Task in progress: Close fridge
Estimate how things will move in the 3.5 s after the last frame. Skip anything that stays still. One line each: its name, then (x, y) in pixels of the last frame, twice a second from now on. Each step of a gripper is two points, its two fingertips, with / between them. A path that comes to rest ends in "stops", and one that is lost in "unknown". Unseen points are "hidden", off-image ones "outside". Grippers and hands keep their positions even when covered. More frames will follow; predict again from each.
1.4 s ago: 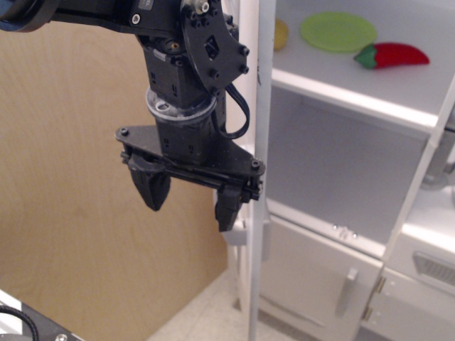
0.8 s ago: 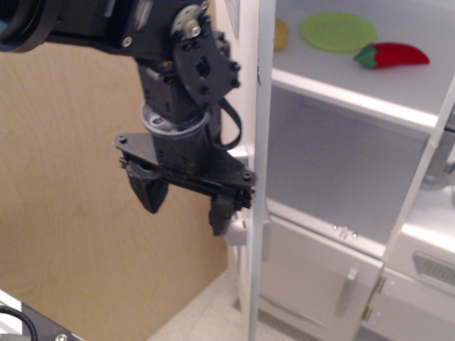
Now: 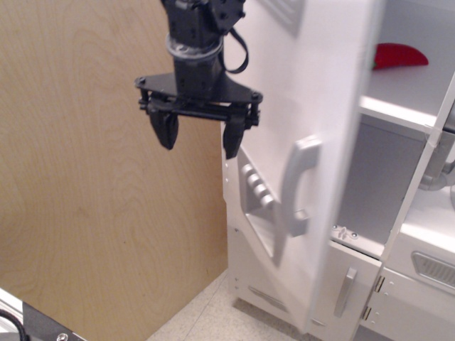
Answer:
white fridge door with dispenser: (299, 140) (323, 130) (331, 126) (332, 125) (334, 121) (335, 118) stops
black robot gripper: (169, 148)/(230, 158) (218, 127)/(277, 136) (246, 109)/(303, 116) (259, 97)/(316, 101) (270, 86)/(327, 89) (277, 78)/(335, 80) (281, 82)/(337, 83) (255, 105)/(315, 107)

